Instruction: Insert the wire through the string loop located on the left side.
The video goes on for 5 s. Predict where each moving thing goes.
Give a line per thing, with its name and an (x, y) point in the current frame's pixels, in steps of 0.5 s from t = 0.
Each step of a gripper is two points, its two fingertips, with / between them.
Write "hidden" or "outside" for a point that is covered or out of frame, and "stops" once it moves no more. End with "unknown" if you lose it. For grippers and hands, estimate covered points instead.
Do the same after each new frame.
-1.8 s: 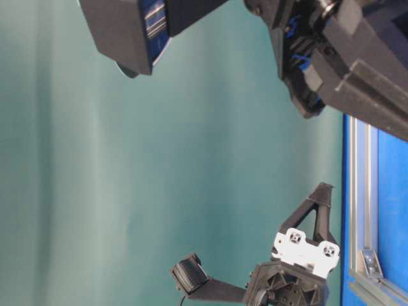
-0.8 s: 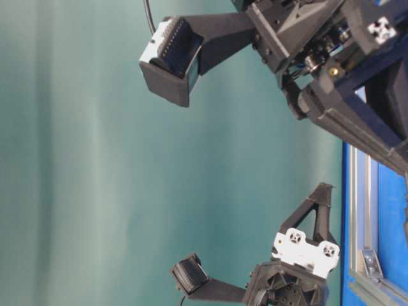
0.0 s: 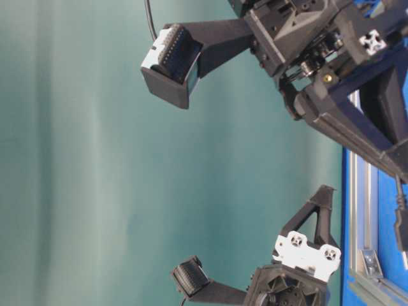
left gripper: (324, 186)/(331, 189) (324, 187)/(331, 189) (324, 187)/(331, 189) (324, 187)/(331, 189) (324, 187)/(331, 189) (324, 187)/(331, 189) (324, 187)/(331, 189) (324, 187)/(331, 189) (324, 187)/(331, 189) (324, 203)/(330, 205) outside

